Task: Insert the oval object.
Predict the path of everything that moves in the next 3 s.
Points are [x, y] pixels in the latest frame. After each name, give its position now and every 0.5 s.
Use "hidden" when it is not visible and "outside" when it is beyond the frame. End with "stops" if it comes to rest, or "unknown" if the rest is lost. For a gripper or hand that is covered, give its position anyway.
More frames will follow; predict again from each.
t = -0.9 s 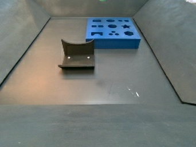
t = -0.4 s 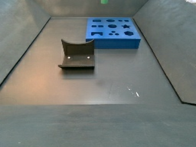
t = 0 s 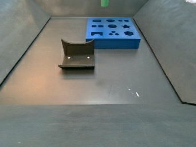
green oval peg: [105, 3] [107, 3] [107, 5] [108, 8] [109, 10] [110, 11] [111, 11]

